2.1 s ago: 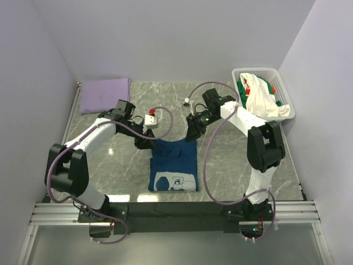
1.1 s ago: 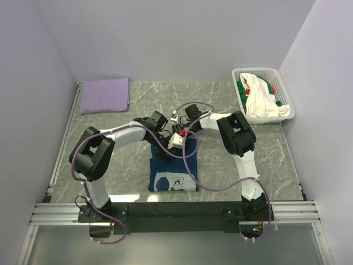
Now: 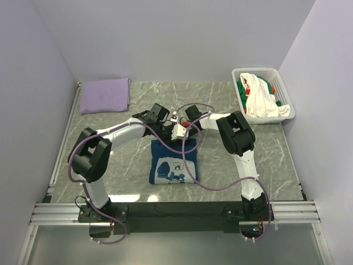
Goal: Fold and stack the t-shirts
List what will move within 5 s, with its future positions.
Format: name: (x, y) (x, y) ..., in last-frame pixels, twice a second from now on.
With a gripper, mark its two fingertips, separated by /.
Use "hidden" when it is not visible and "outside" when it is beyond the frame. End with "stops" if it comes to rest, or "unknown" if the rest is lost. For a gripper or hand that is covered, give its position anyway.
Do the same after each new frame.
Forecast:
blue t-shirt with white cartoon print: (174, 161) (174, 160) (174, 159) (173, 154) (173, 154) (174, 154) (173, 154) (175, 144) stops
robot's left gripper: (175, 144)/(175, 144) (174, 147)/(174, 147) (174, 142)/(174, 142) (174, 130)/(174, 130) (174, 132)/(174, 132) (163, 117)/(166, 122) (168, 140)/(171, 139) (163, 129)/(167, 127) (169, 146)/(172, 144) (163, 147)/(166, 145) (172, 154)/(174, 153)
robot's right gripper: (169, 151)/(169, 151) (174, 138)/(174, 138) (172, 145)/(172, 145) (172, 145)/(172, 145) (182, 130)/(183, 130) (192, 128)/(195, 129) (182, 153)/(184, 154) (187, 137)/(188, 138) (179, 147)/(180, 147) (186, 155)/(188, 156) (178, 151)/(179, 152)

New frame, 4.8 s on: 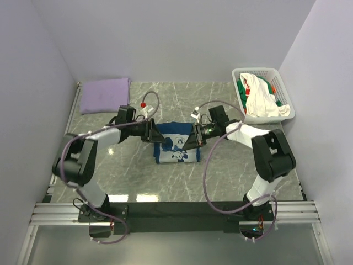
robot's left gripper: (164, 142)/(166, 142) (167, 161)/(170, 159) (166, 138)/(168, 138) (169, 133)/(172, 131) (146, 118)/(153, 114) (93, 104)/(105, 98) (86, 112)/(100, 105) (90, 115)/(104, 109) (104, 125)/(115, 119) (132, 145)/(141, 136) (147, 141)/(155, 129)
robot's right gripper: (182, 149)/(183, 149) (183, 162)/(184, 162) (182, 140)/(183, 140) (182, 130)/(183, 132) (187, 121)/(189, 122) (159, 155)/(162, 150) (160, 162)/(162, 157) (159, 162)/(161, 157) (161, 156)/(161, 156) (161, 146)/(161, 146) (159, 146)/(159, 146)

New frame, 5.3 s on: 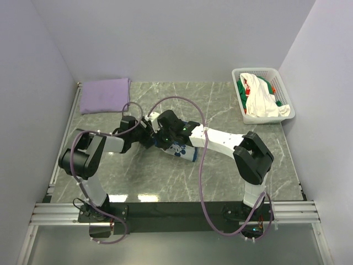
blue t-shirt with white cartoon print: (178, 140) (167, 125) (156, 110) (145, 96) (128, 87) (124, 83) (119, 83) (113, 82) (110, 83) (118, 79) (122, 77)
robot's left gripper: (157, 140)/(163, 130) (163, 134)/(164, 131) (157, 108)/(157, 108) (137, 85)/(137, 85) (124, 75)/(124, 75) (121, 71)/(122, 71) (120, 69)/(120, 69) (111, 67)/(111, 67) (109, 72)/(109, 72) (122, 67)/(122, 67) (114, 66)/(114, 66)
robot's right gripper: (158, 145)/(158, 145) (157, 145)/(157, 145) (166, 139)/(178, 131) (173, 137)/(185, 129) (173, 137)/(185, 129) (173, 138)/(185, 130) (173, 139)/(185, 131) (173, 141)/(185, 133) stops

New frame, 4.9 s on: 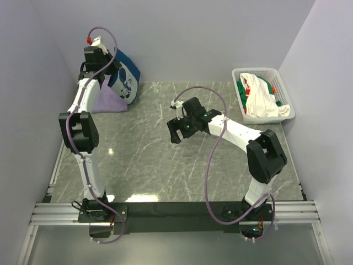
blue t-shirt with white cartoon print: (125, 77) (124, 77) (126, 77) (128, 77) (115, 85) (112, 88) (115, 87) (141, 77) (129, 89) (126, 88) (124, 90)
robot's left gripper: (120, 65)/(120, 65) (102, 78)/(102, 78) (111, 73)/(111, 73) (125, 65)/(125, 65) (110, 76)/(110, 76) (102, 79)/(103, 79) (105, 79)/(105, 79) (133, 65)/(133, 65) (125, 79)/(126, 78) (118, 77)/(119, 76) (102, 74)/(109, 71)

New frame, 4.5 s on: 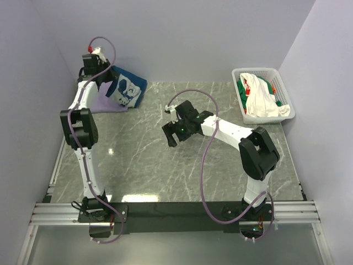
blue t-shirt with white cartoon print: (126, 88) (124, 90) (122, 92) (122, 92) (122, 92) (123, 92) (122, 90) (117, 87) (110, 89) (107, 92) (106, 92)
robot's left gripper: (117, 76)/(118, 75) (101, 75)/(110, 71) (99, 89)/(107, 84) (103, 94)/(110, 89) (102, 96)/(108, 90) (105, 95)/(108, 91) (110, 87)/(110, 87) (103, 76)/(103, 76) (91, 88)/(91, 88) (92, 101)/(92, 101) (85, 96)/(91, 92)

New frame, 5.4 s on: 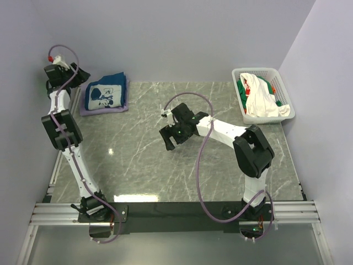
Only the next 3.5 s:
robot's left gripper: (82, 80)/(90, 75) (92, 90)/(96, 86) (95, 87)/(95, 87) (88, 81)/(92, 80) (83, 85)/(90, 83) (109, 90)/(113, 88) (106, 101)/(116, 98) (98, 97)/(115, 98)
robot's right gripper: (167, 149)/(179, 141) (167, 150)/(179, 142) (167, 151)/(179, 143) (167, 152)/(178, 144) (167, 152)/(179, 144) (169, 150)/(181, 143) (178, 140)/(190, 133) (214, 125)/(229, 122)

